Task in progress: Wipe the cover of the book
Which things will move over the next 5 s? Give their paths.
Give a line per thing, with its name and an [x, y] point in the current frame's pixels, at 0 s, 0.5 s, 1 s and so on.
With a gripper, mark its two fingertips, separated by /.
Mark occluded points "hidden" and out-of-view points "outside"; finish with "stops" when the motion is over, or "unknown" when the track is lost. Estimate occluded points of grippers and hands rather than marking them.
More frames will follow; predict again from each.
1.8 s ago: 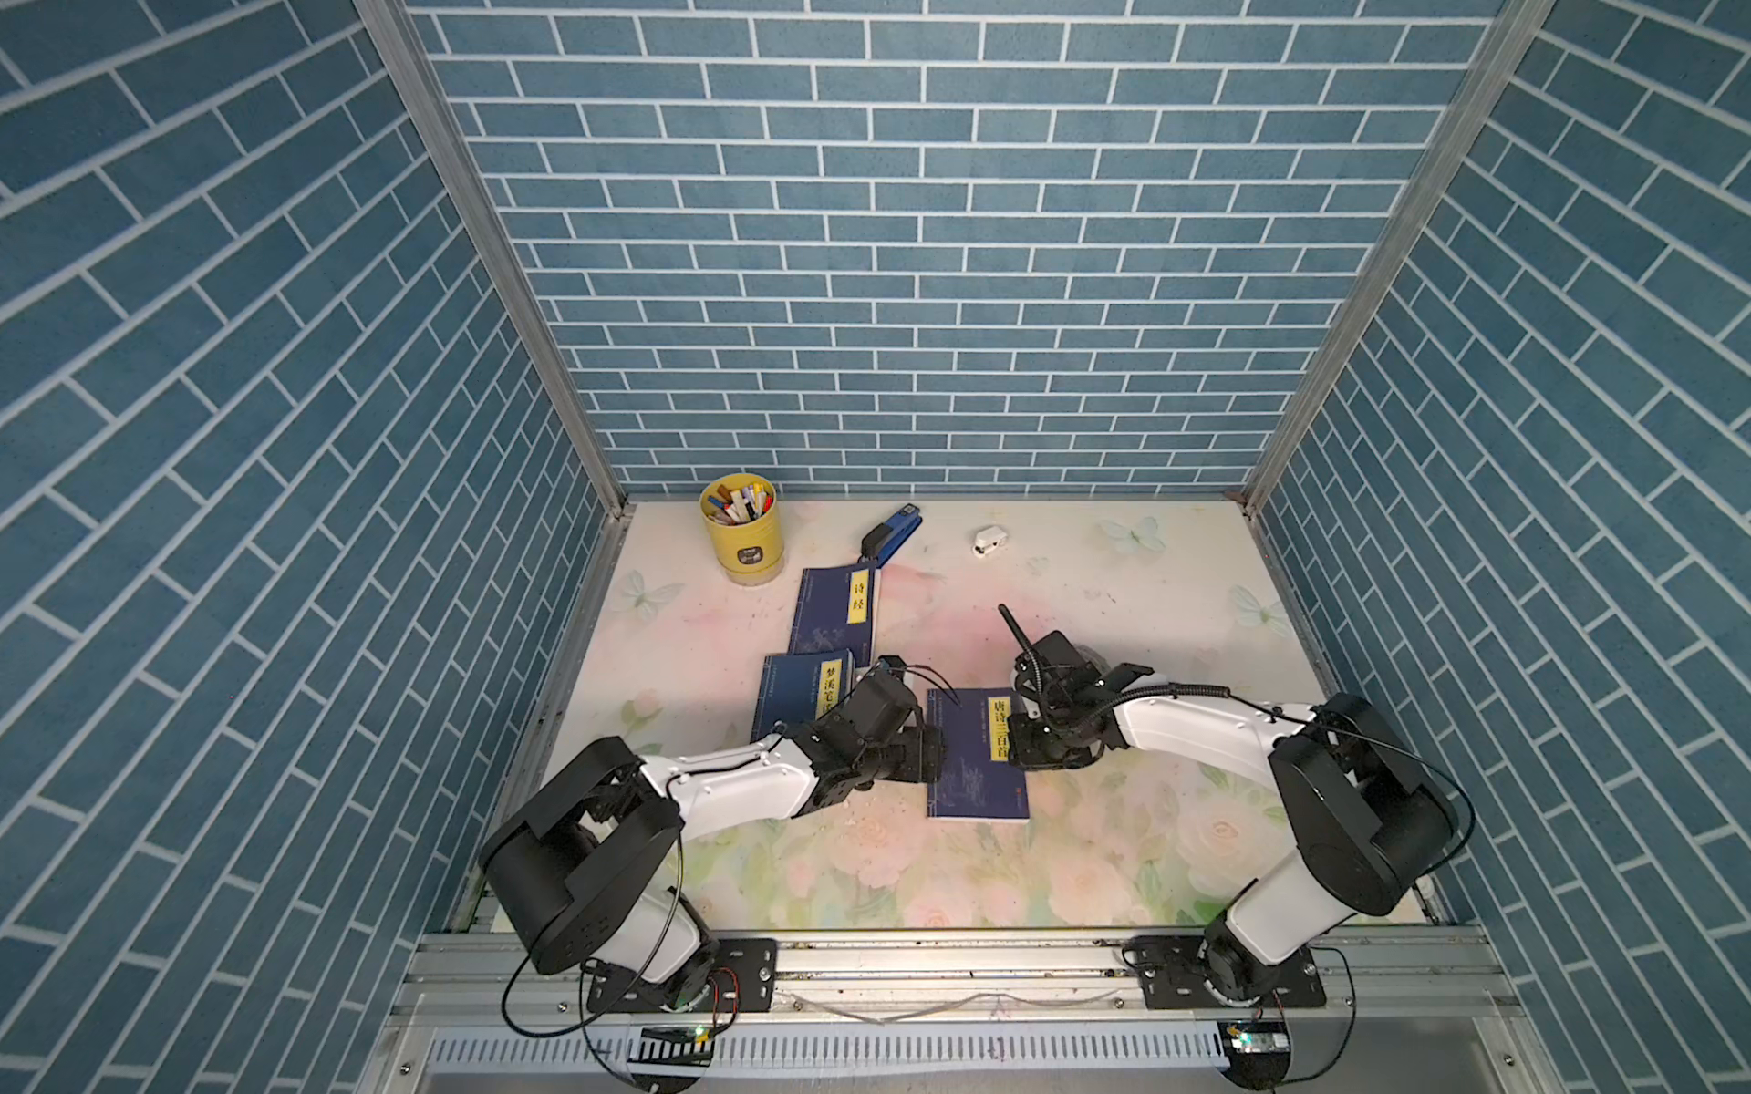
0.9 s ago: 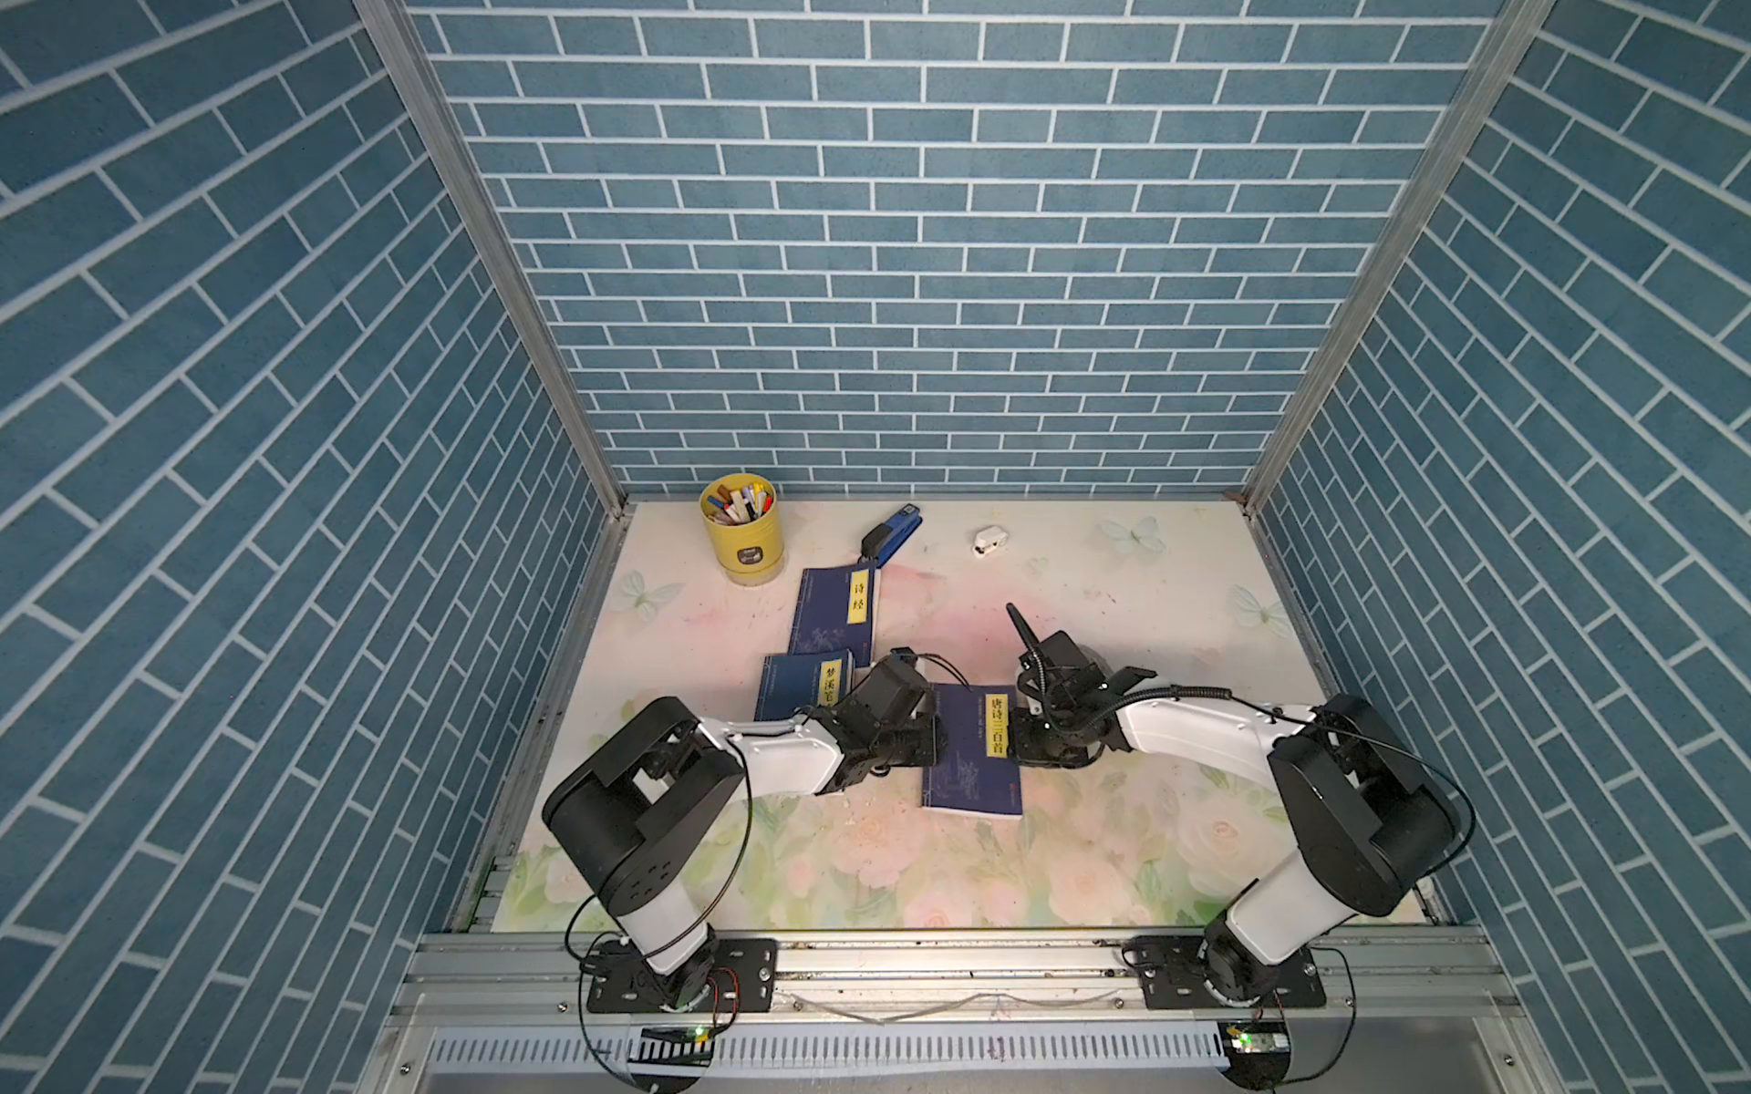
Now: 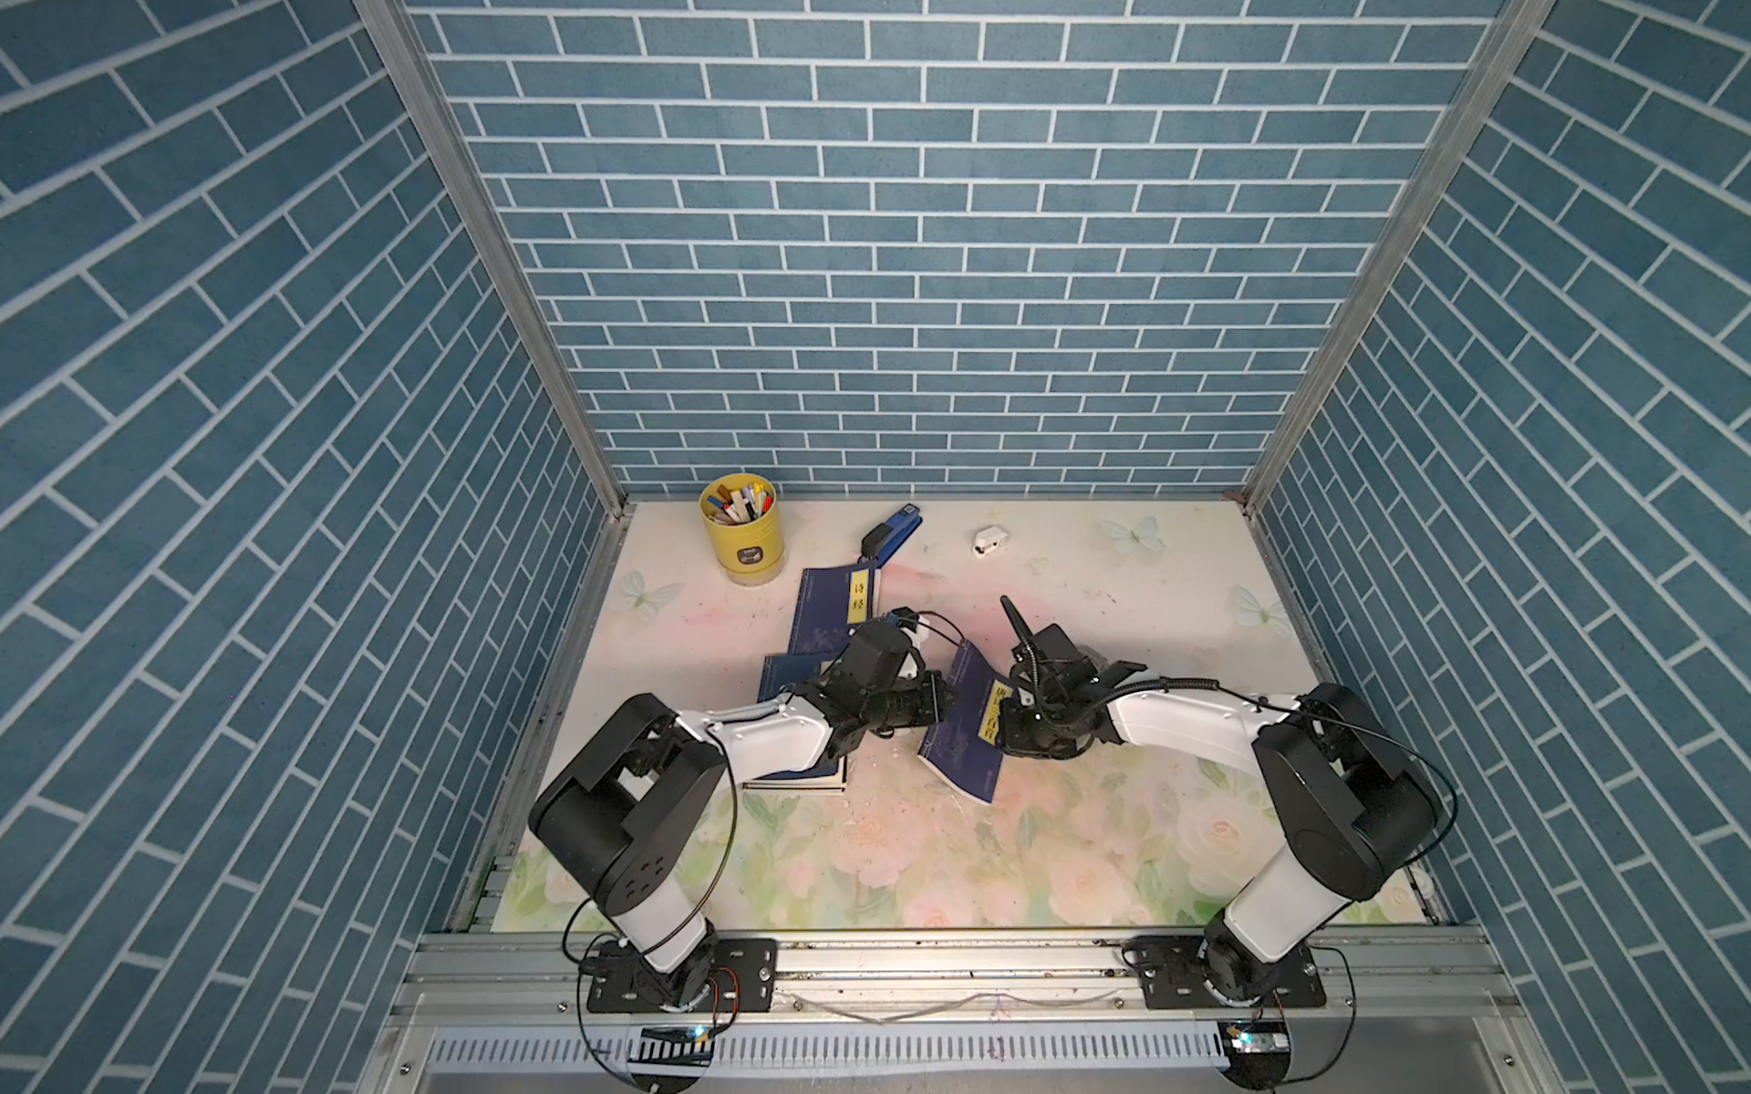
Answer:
navy book with yellow label: [968, 722] [914, 697] [838, 671] [812, 693] [804, 706] stops
robot's left gripper: [953, 696]/[958, 695] [889, 669]/[894, 668] [794, 639]/[799, 638] [780, 669]/[784, 666] [774, 689]/[778, 687] [767, 697]/[776, 693] [758, 708]/[775, 700] [745, 708]/[775, 693] [732, 631]/[779, 610] [772, 625]/[818, 612] [802, 612]/[840, 606]
robot's right gripper: [996, 744]/[1005, 746] [991, 668]/[1019, 669] [987, 652]/[1020, 651] stops

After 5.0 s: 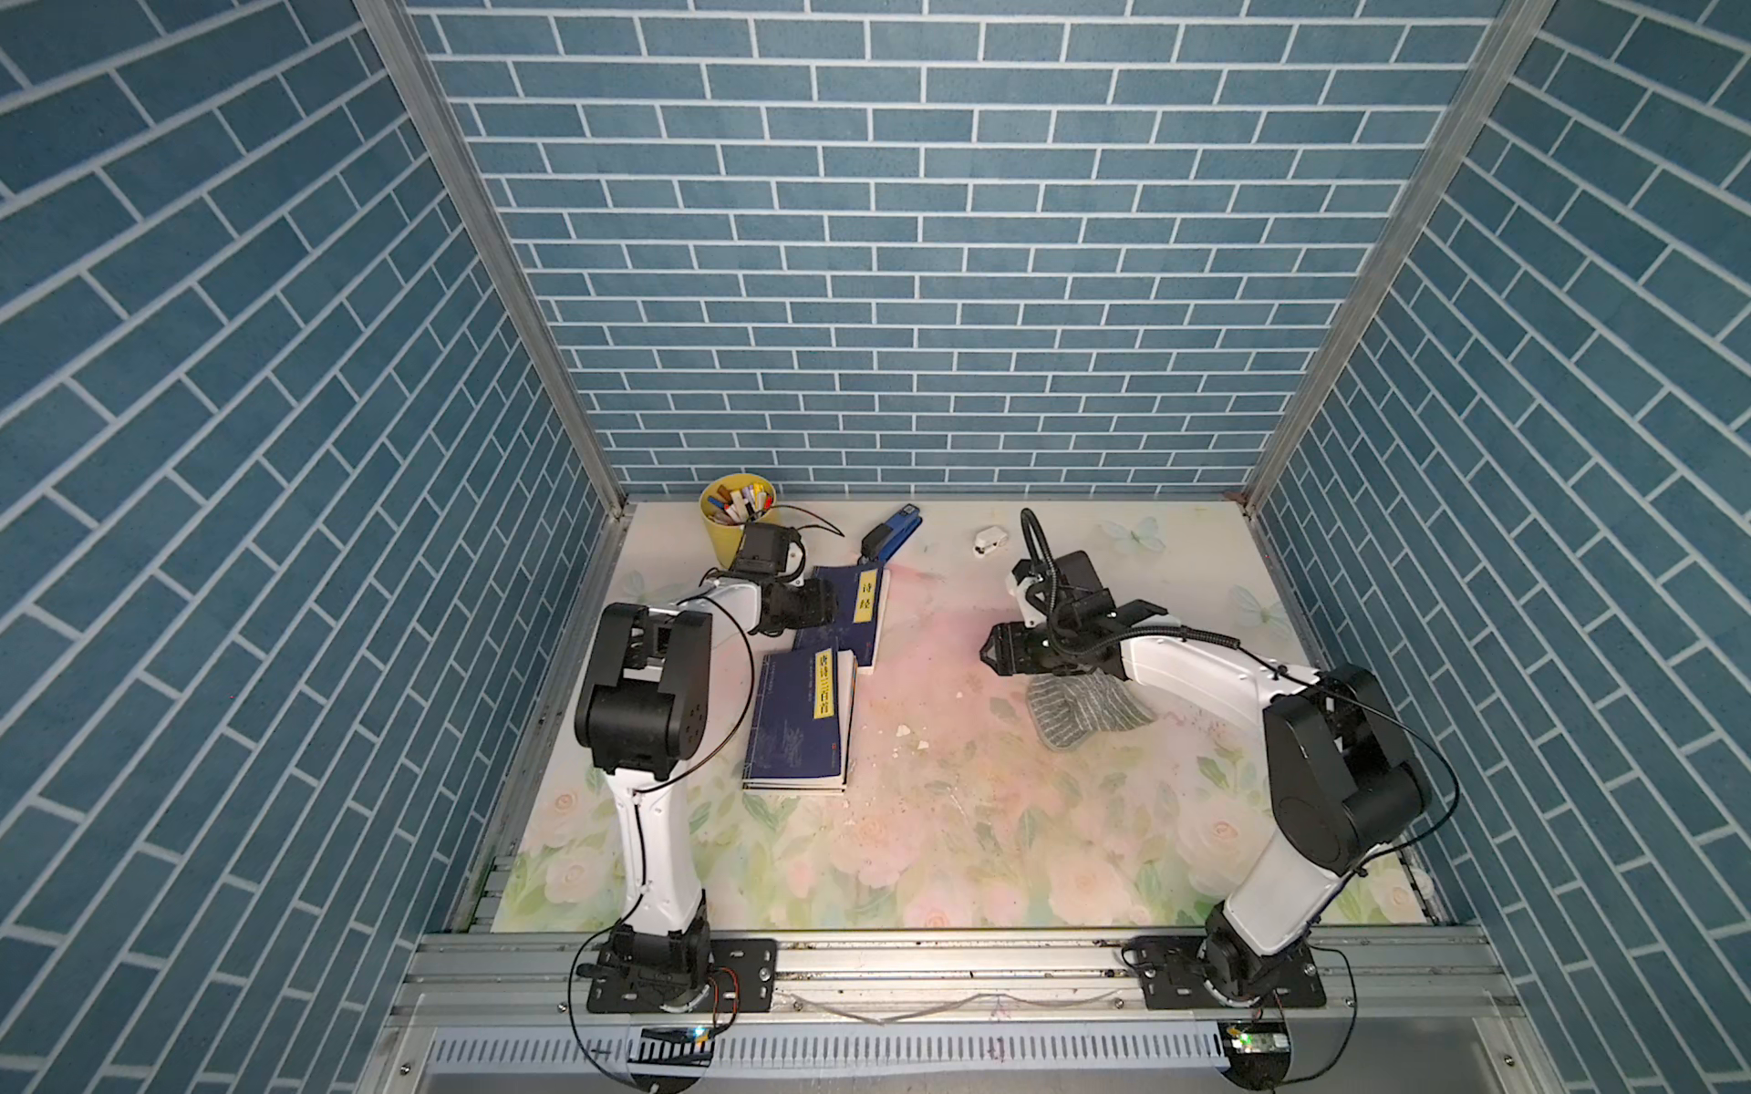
navy book with yellow label: [840, 613] [878, 618] [916, 636] [953, 653] [971, 665] [974, 676] [974, 700] stops
robot's left gripper: [802, 612]/[840, 606] [839, 610]/[870, 610] [888, 608]/[917, 610] [924, 626]/[949, 628] [930, 656]/[955, 656] [934, 674]/[956, 675] [931, 694]/[962, 696] [930, 659]/[976, 666] [923, 640]/[970, 647] stops
robot's right gripper: [983, 654]/[1017, 653] [975, 635]/[1009, 635] [976, 633]/[1011, 632] [992, 636]/[1022, 638] [1002, 666]/[1021, 668] [1007, 681]/[1015, 682] [1009, 717]/[1036, 716] [1053, 692]/[1108, 685] [1058, 723]/[1119, 711] [1070, 713]/[1102, 710] [1084, 702]/[1089, 701]

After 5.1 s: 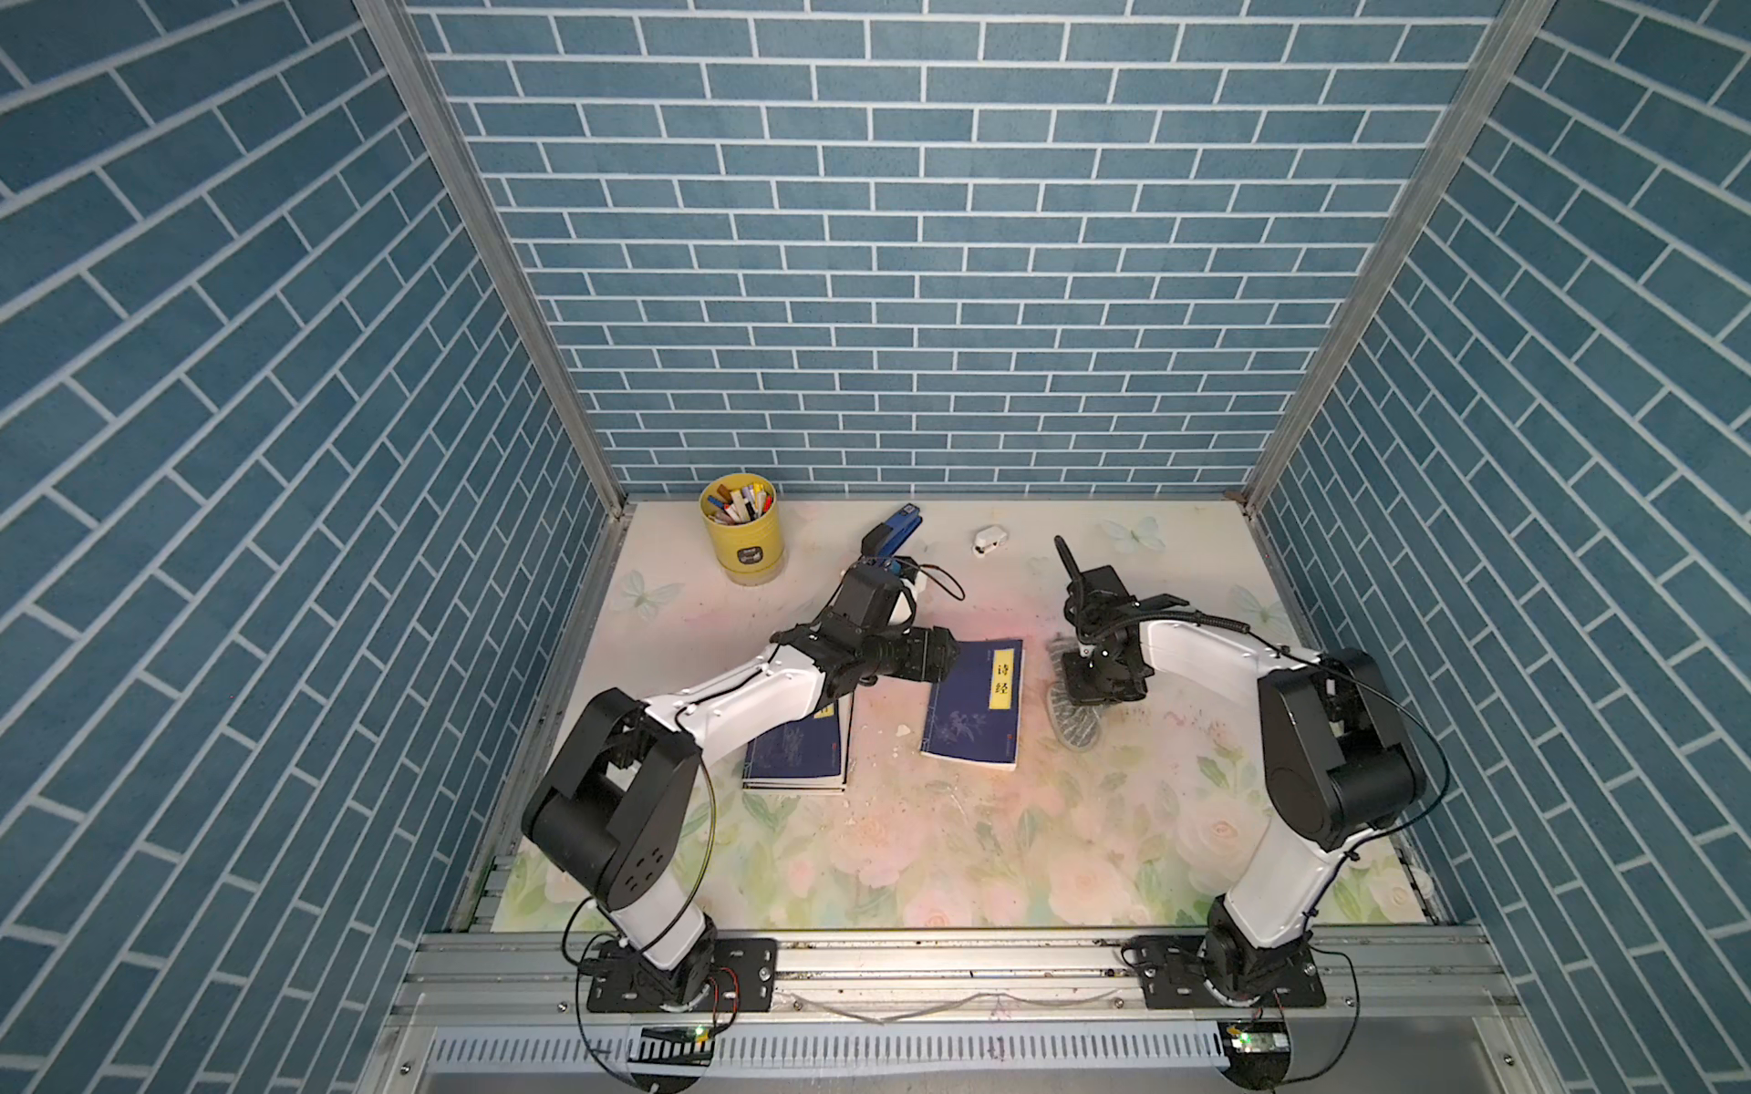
grey striped cloth: [1078, 692] [1029, 635] [985, 665] [989, 691] [992, 688] [995, 662] [985, 662] [971, 685] [954, 719] [948, 681] [938, 729]
robot's left gripper: [911, 642]/[958, 649] [880, 617]/[933, 622] [826, 629]/[885, 627] [805, 625]/[864, 619] stops
robot's right gripper: [1084, 696]/[1089, 696] [1037, 643]/[1041, 643] [986, 666]/[990, 665] [998, 723]/[1001, 723] [1004, 666]/[1007, 666] [995, 695]/[999, 695] [993, 733]/[997, 733] [968, 683]/[971, 683] [962, 716]/[965, 716] [946, 682]/[950, 682] [942, 721]/[945, 721]

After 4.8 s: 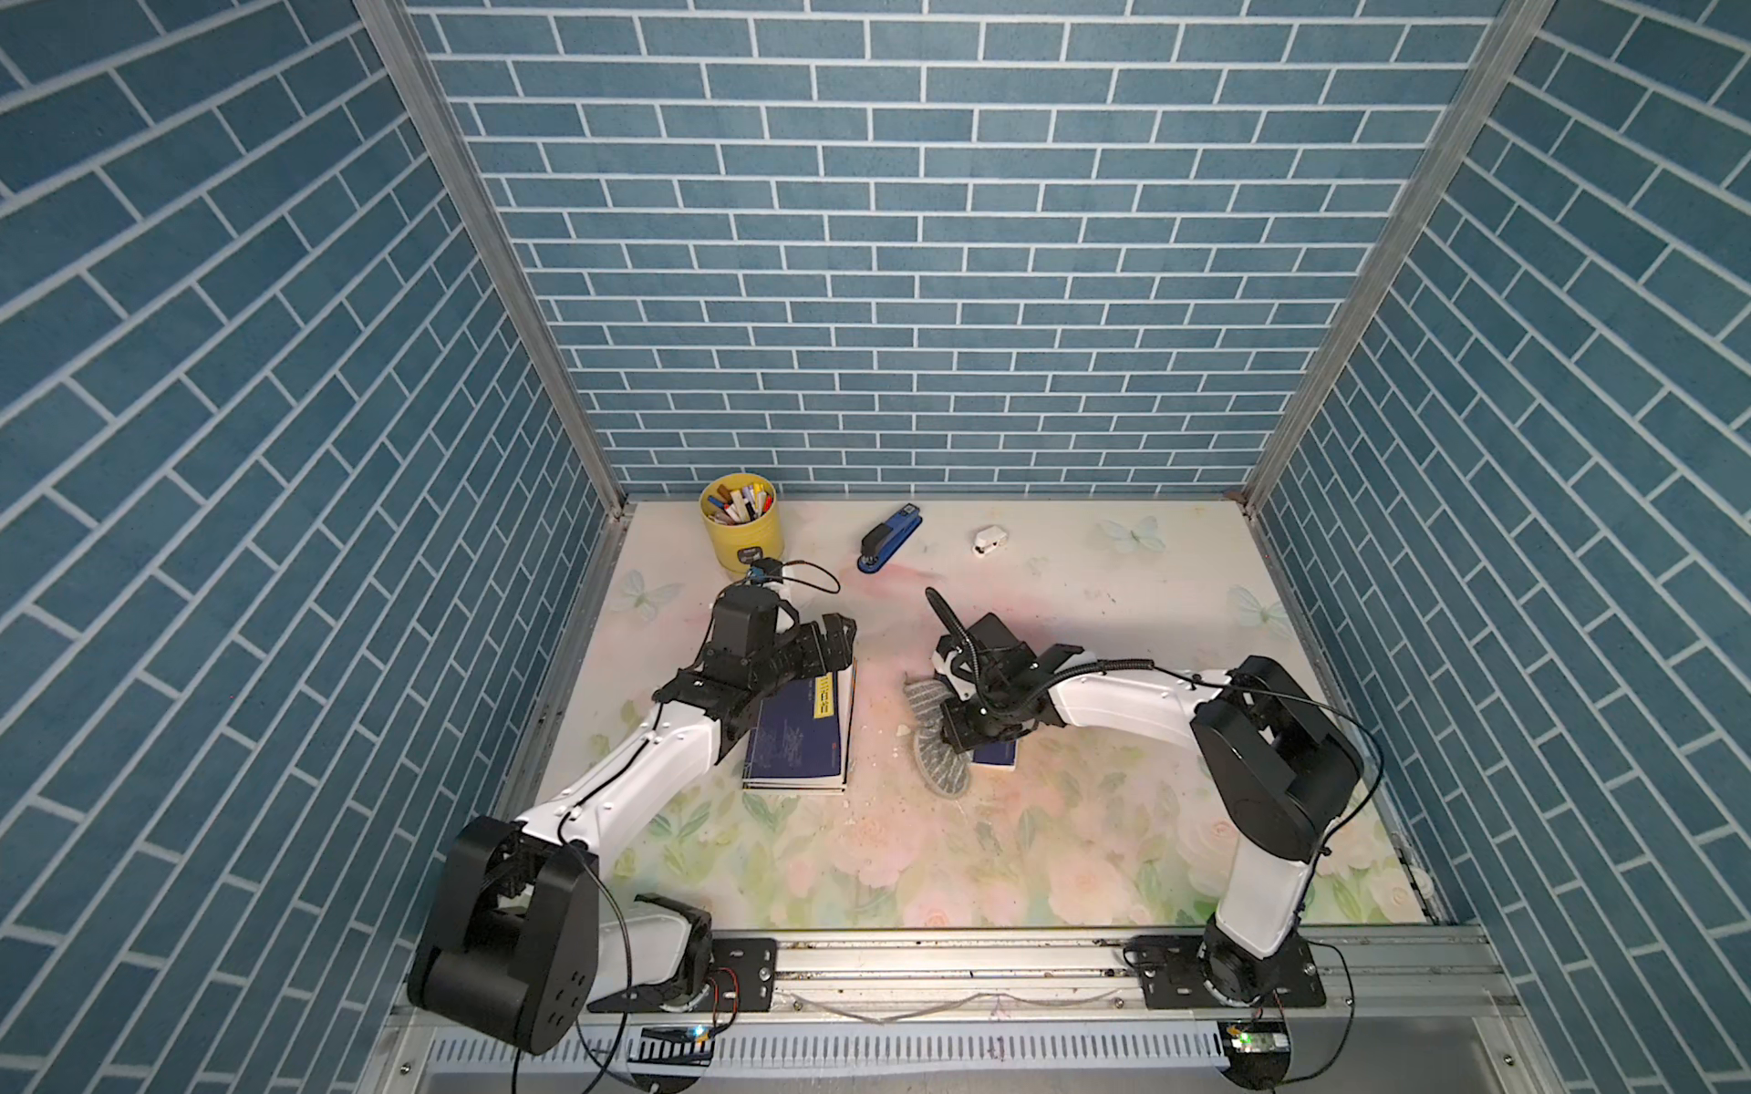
grey striped cloth: [938, 736] [938, 719] [938, 713] [941, 711] [948, 670] [948, 663] [951, 659] [954, 655] [960, 669] [968, 694] [977, 719]
robot's right gripper: [948, 740]/[951, 739] [952, 657]/[955, 657] [944, 731]/[948, 730] [939, 733]/[942, 732] [955, 666]/[959, 665] [948, 666]/[951, 666] [947, 695]/[950, 694] [950, 699]/[953, 699] [967, 708]/[970, 707] [971, 684]/[975, 683] [984, 725]/[987, 724]

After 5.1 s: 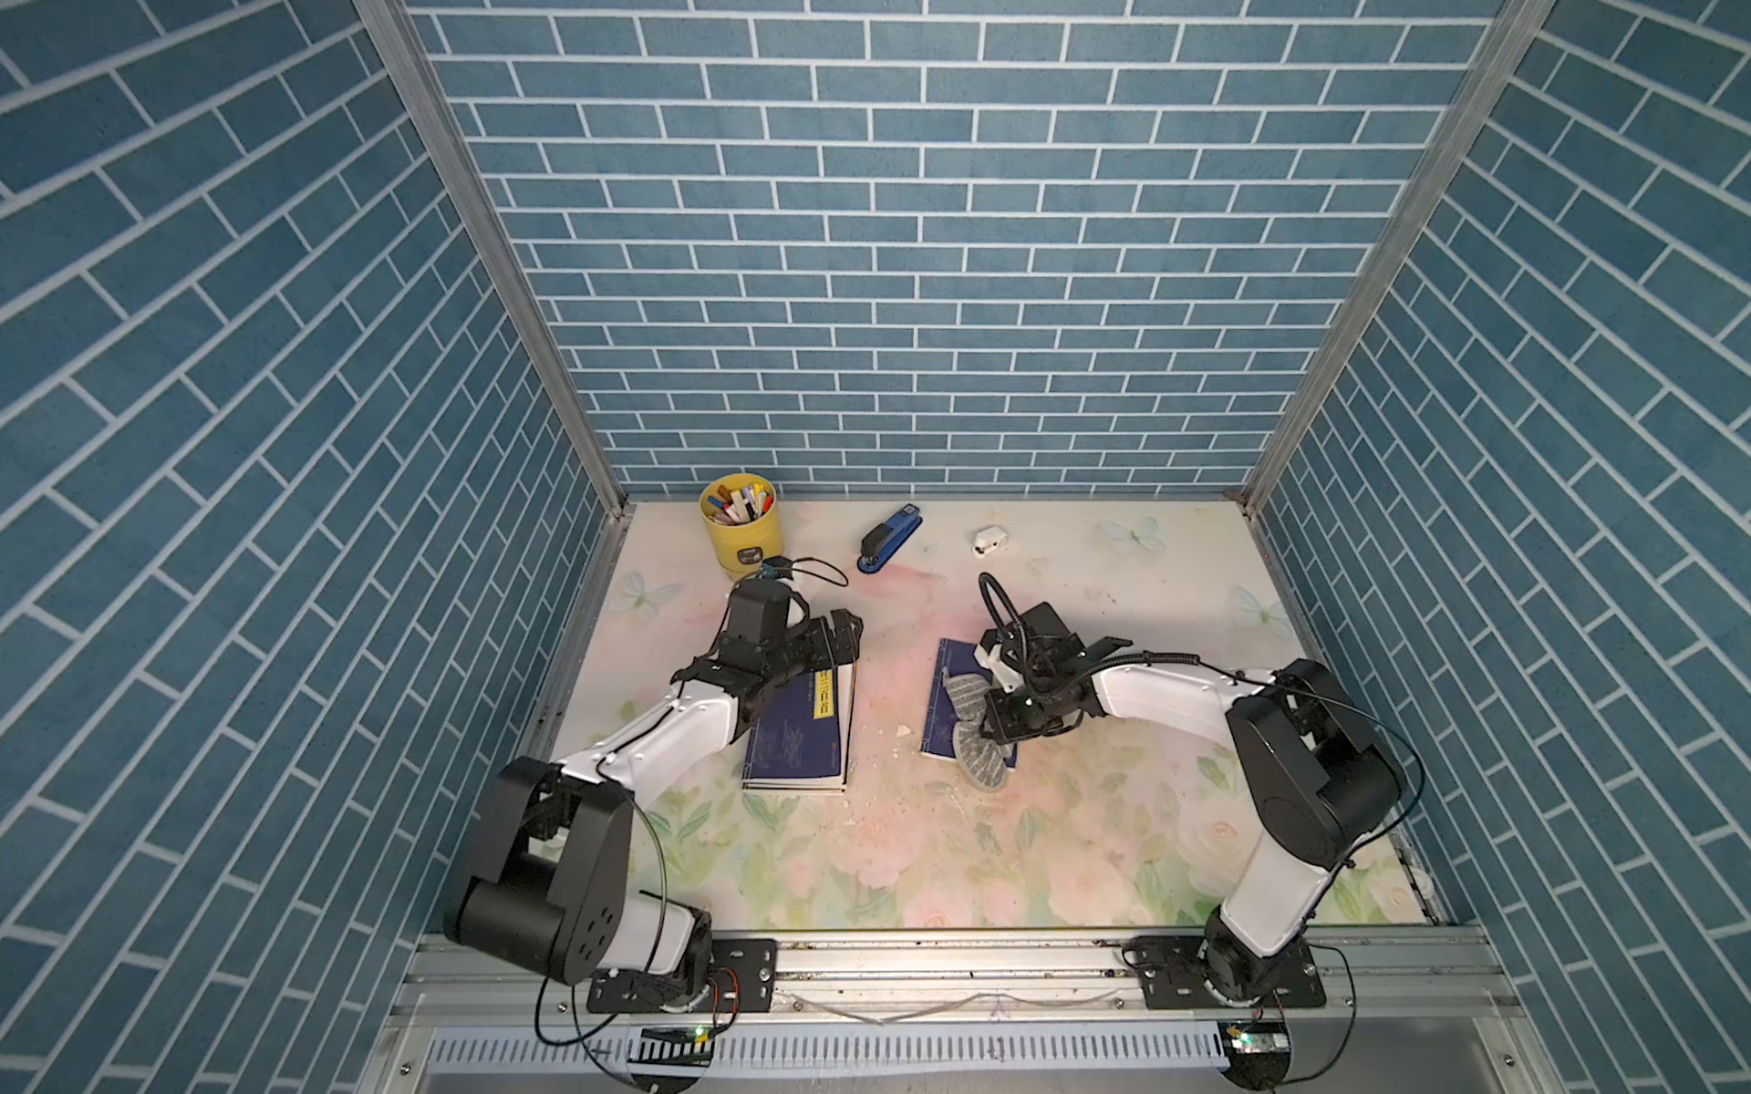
grey striped cloth: [980, 730] [988, 667] [974, 733] [1023, 707] [1072, 681] [1098, 675] [1109, 683] stops
robot's left gripper: [803, 633]/[859, 623] [806, 626]/[861, 616] [807, 624]/[862, 614] [805, 622]/[861, 613] [811, 633]/[866, 626] [854, 646]/[908, 645] [885, 649]/[938, 652] [888, 649]/[942, 652] [896, 664]/[944, 665] [908, 680]/[954, 681] [915, 702]/[955, 701]
robot's right gripper: [986, 735]/[989, 735] [988, 673]/[991, 673] [983, 738]/[986, 737] [1005, 683]/[1008, 683] [1067, 687]/[1070, 687] [1108, 678]/[1140, 682] [1106, 668]/[1159, 672] [1085, 671]/[1148, 677] [1020, 675]/[1052, 675] [1009, 705]/[1025, 706] [1011, 704]/[1013, 704]

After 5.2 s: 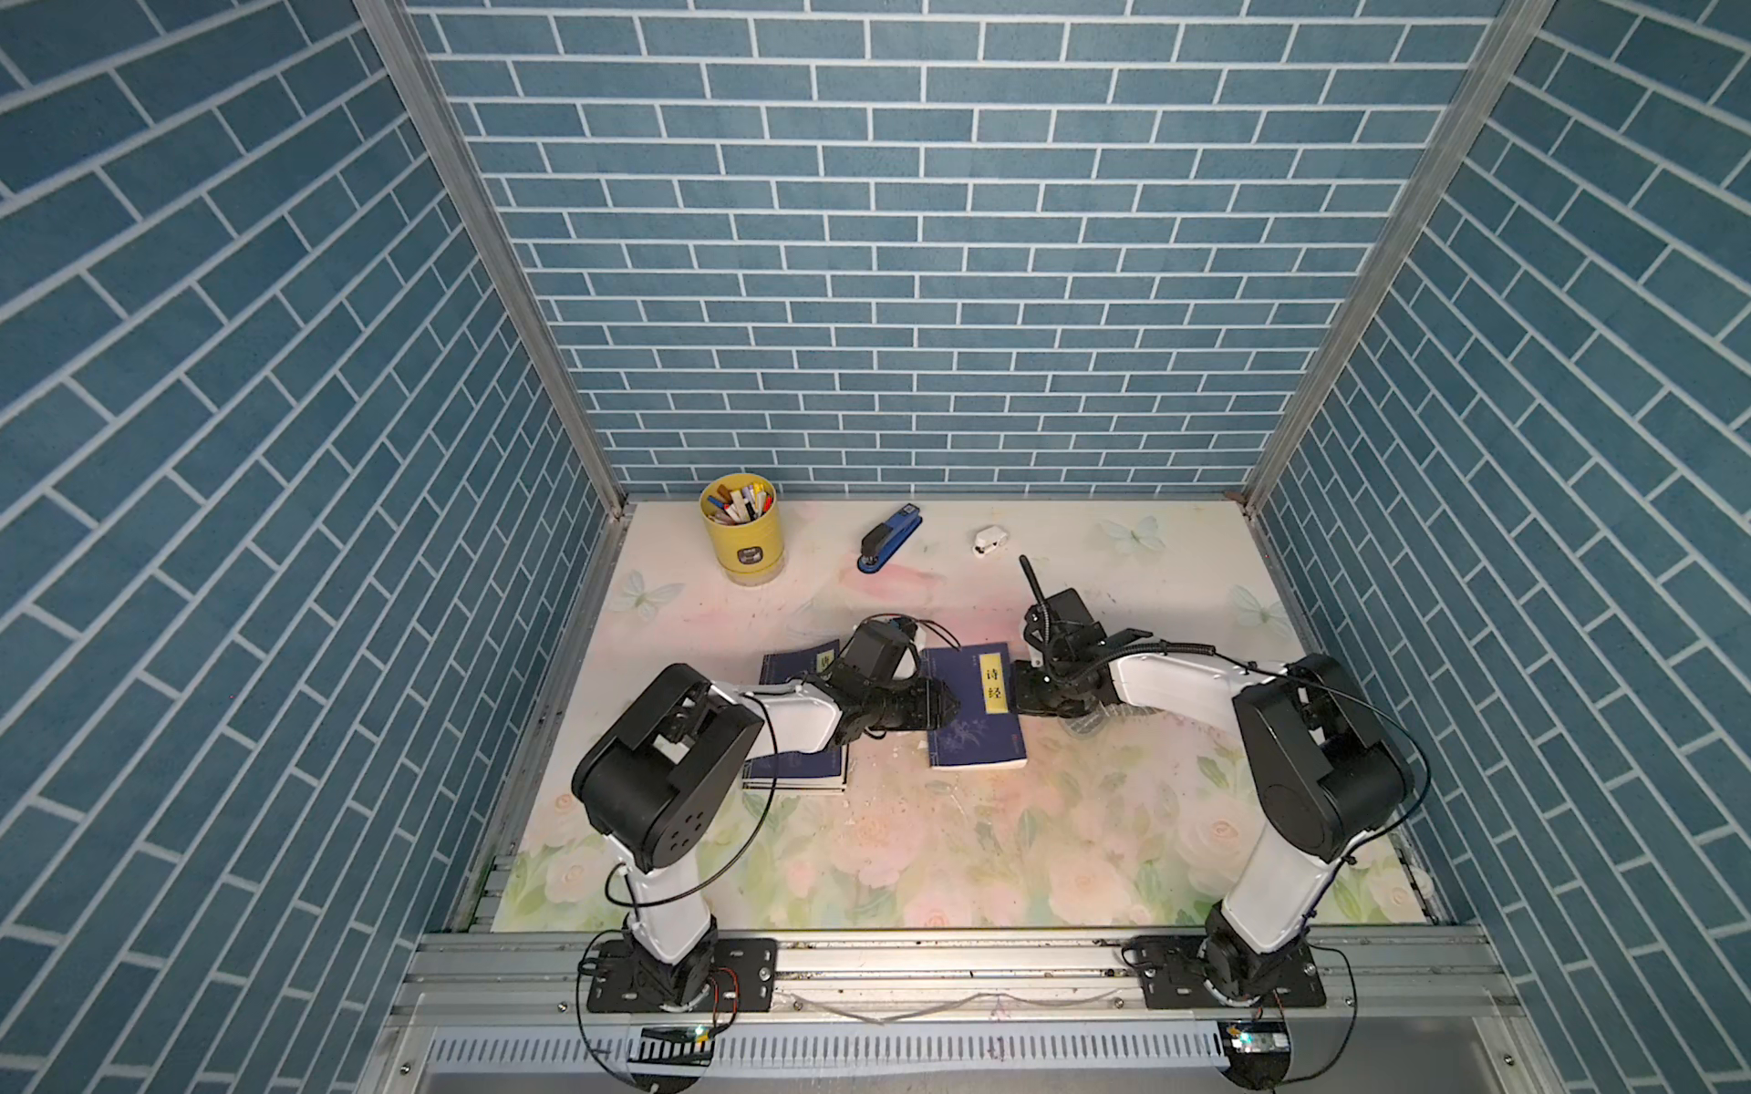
navy book with yellow label: [971, 706] [977, 698] [974, 689] [936, 673] [897, 657] [863, 663] [830, 675] [797, 687] [787, 700] stops
robot's left gripper: [929, 708]/[960, 706] [933, 699]/[953, 696] [965, 682]/[972, 680] [948, 675]/[952, 675] [885, 647]/[890, 646] [795, 675]/[800, 673] [780, 687]/[785, 684] [766, 680]/[769, 677] [757, 699]/[761, 696] [755, 708]/[760, 705] [771, 707]/[776, 705]
robot's right gripper: [1011, 704]/[1012, 704] [1010, 704]/[1012, 704] [1009, 702]/[1011, 702] [1007, 697]/[1030, 698] [1010, 665]/[1045, 665] stops

